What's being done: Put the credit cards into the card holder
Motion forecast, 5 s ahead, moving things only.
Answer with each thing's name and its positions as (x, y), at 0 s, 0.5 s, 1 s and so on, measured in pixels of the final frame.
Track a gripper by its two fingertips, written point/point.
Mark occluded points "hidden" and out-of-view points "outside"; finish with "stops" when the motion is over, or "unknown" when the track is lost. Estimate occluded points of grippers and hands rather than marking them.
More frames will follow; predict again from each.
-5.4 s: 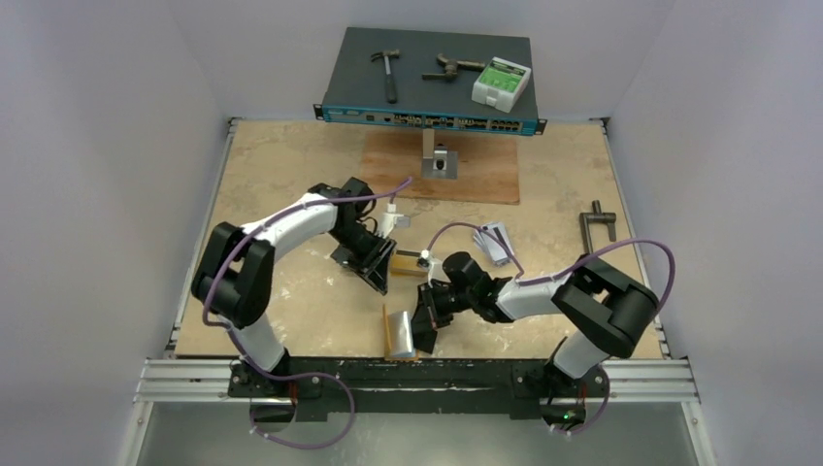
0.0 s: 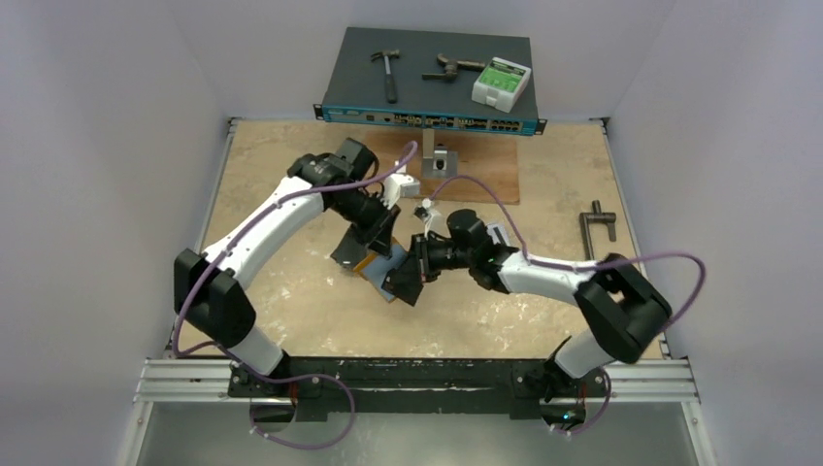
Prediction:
robot's left gripper: (391, 256)/(392, 257) (406, 193)/(405, 195) (404, 180)/(403, 181) (388, 187)/(388, 189) (365, 228)/(365, 229) (390, 251)/(390, 252) (375, 238)/(376, 238) (371, 235)/(372, 236) (370, 230)/(371, 231) (377, 246)/(378, 246) (378, 243)/(379, 244)
robot's right gripper: (391, 279)/(392, 278) (430, 202)/(431, 201) (446, 173)/(446, 171) (428, 171)/(428, 169) (414, 190)/(414, 188) (405, 225)/(405, 224) (367, 223)/(368, 222) (370, 243)/(372, 241) (373, 261)/(374, 259) (423, 224)/(423, 223) (424, 235)/(425, 234)

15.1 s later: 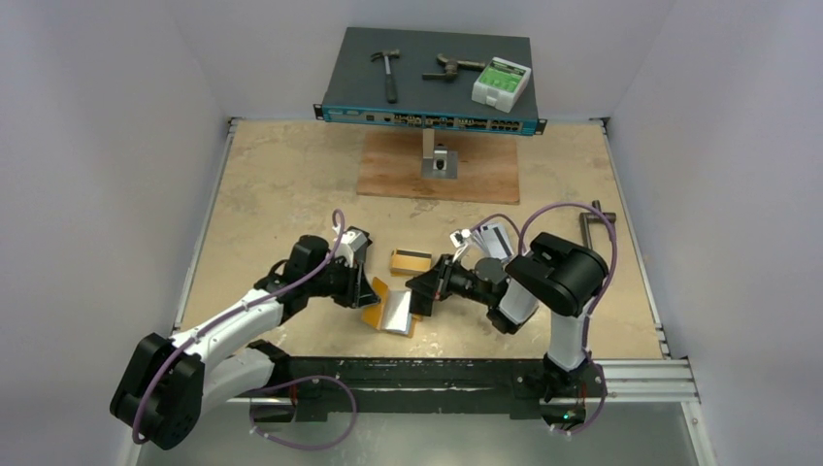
black credit card: (422, 300) (416, 274) (411, 248) (405, 245) (400, 244) (400, 244) (410, 267) (425, 310) (424, 320) (412, 314) (401, 309)
robot's left gripper: (374, 296)/(379, 298) (380, 257)/(396, 268) (397, 248)/(399, 264) (398, 253)/(398, 254) (397, 252)/(397, 252) (397, 250)/(397, 251) (383, 262)/(390, 271) (375, 289)/(383, 296) stops
robot's right gripper: (405, 282)/(406, 282) (407, 250)/(408, 249) (394, 223)/(395, 222) (380, 231)/(380, 230) (409, 238)/(409, 232) (405, 245)/(405, 243) (418, 270)/(419, 269) (433, 317)/(434, 317) (428, 318)/(428, 318) (417, 309)/(418, 309) (402, 306)/(403, 306)

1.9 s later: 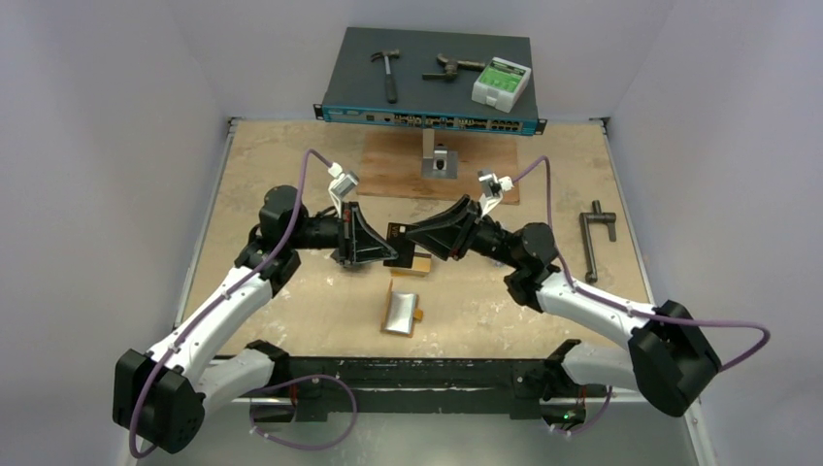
tan card holder with silvery sleeves: (400, 312) (400, 312) (400, 312) (399, 312) (398, 312) (397, 312) (395, 313) (391, 314) (387, 314) stops
black credit card: (400, 245) (400, 244) (407, 260) (423, 303) (426, 321) (414, 315) (402, 309) (396, 308) (391, 305) stops
robot's left gripper: (397, 252)/(397, 252) (397, 250)/(397, 251) (386, 257)/(393, 266) (374, 287)/(383, 294) (380, 290)/(389, 297) (378, 291)/(387, 298) (378, 289)/(388, 297) (374, 291)/(382, 297) (376, 298)/(381, 301) (361, 293)/(385, 305) (365, 297)/(389, 311)
robot's right gripper: (407, 234)/(407, 227) (407, 246)/(406, 243) (412, 259)/(412, 259) (434, 315)/(435, 315) (428, 319)/(429, 319) (420, 310)/(420, 310) (404, 307)/(404, 307) (396, 304)/(397, 303) (392, 302)/(392, 302) (390, 300)/(390, 300) (386, 298)/(386, 298)

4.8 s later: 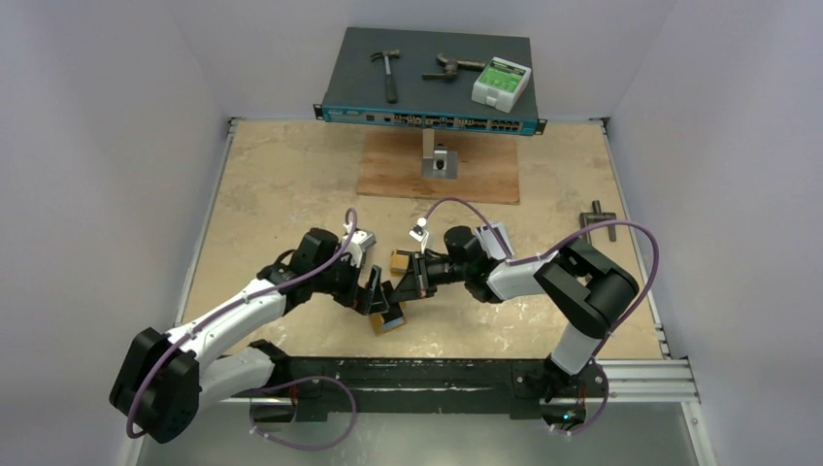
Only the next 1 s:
robot's left gripper: (364, 294)/(388, 308) (369, 300)/(387, 310) (376, 306)/(378, 307)

